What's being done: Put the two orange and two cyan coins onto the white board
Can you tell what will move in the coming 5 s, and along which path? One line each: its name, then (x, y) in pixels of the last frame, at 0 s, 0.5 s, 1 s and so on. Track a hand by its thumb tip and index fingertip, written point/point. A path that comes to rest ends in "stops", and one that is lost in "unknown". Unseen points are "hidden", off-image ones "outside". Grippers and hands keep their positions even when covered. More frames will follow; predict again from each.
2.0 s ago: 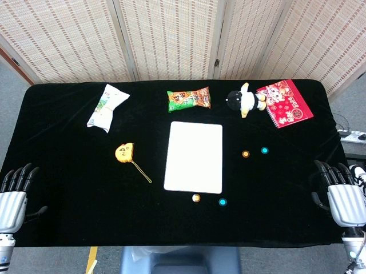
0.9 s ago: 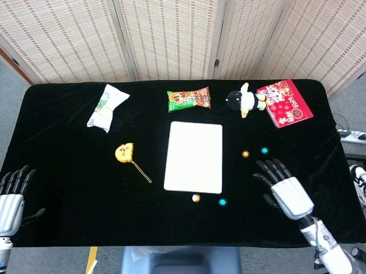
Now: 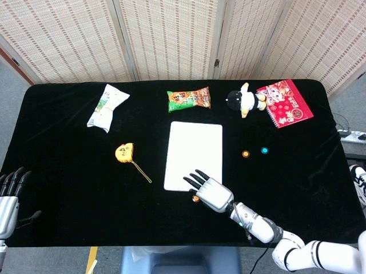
orange coin: (196, 198) (196, 198) (196, 198) (196, 198) (196, 198) (195, 191) (189, 178) (182, 174) stops
left robot hand: (41, 211)/(31, 171) (41, 212)/(30, 172) (41, 212)/(31, 172) (41, 212)/(31, 172) (41, 213)/(31, 172) (42, 212)/(31, 172) (42, 212)/(32, 172) (42, 213)/(32, 172) (44, 212)/(35, 172) (46, 212)/(38, 173) (47, 213)/(38, 173)
right robot hand: (198, 201)/(189, 190) (197, 201)/(186, 191) (197, 201)/(186, 191) (197, 201)/(187, 191) (197, 200)/(187, 191) (196, 193)/(186, 184) (190, 181)/(180, 171) (192, 171)/(180, 158) (218, 162)/(206, 144) (242, 157)/(235, 142) (247, 158)/(242, 145)

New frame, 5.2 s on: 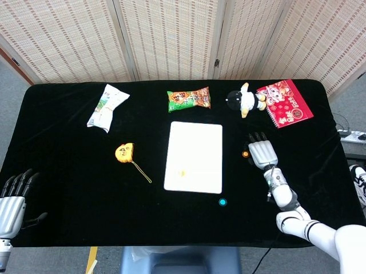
orange coin: (246, 154) (246, 154) (242, 154) (226, 159) (196, 174) (192, 174) stops
right robot hand: (249, 158)/(245, 147) (248, 158)/(244, 147) (244, 158)/(240, 148) (228, 163)/(222, 153) (199, 177)/(192, 168) (195, 177)/(187, 167) (200, 171)/(189, 155) (230, 163)/(221, 145) (261, 156)/(257, 141) (267, 155)/(264, 142) (266, 155)/(263, 144)

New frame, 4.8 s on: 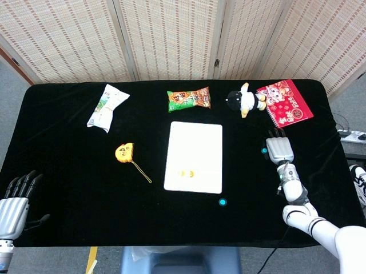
cyan coin: (265, 151) (265, 151) (252, 149) (211, 152) (187, 154) (178, 154) stops
left robot hand: (50, 215)/(43, 175) (49, 215)/(42, 175) (49, 214)/(42, 174) (46, 215)/(38, 175) (44, 216)/(35, 176) (44, 217)/(34, 176) (45, 215)/(37, 175) (48, 214)/(40, 174) (50, 215)/(43, 174) stops
right robot hand: (266, 155)/(263, 144) (266, 155)/(263, 144) (253, 153)/(250, 143) (213, 156)/(208, 146) (190, 157)/(182, 145) (182, 158)/(172, 144) (196, 161)/(185, 147) (218, 179)/(207, 166) (227, 199)/(218, 191) (225, 205)/(217, 197) (224, 204)/(216, 196)

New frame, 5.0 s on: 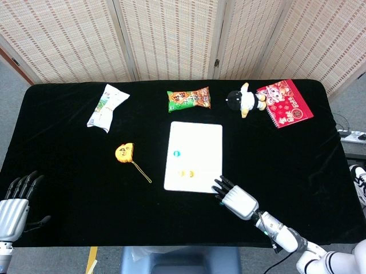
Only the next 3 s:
cyan coin: (222, 202) (222, 202) (221, 198) (204, 170) (192, 156) (189, 154) (188, 152)
right robot hand: (224, 204)/(216, 196) (224, 204)/(216, 196) (223, 201)/(214, 192) (206, 174)/(198, 164) (194, 160)/(186, 150) (192, 158)/(183, 146) (189, 156)/(178, 140)

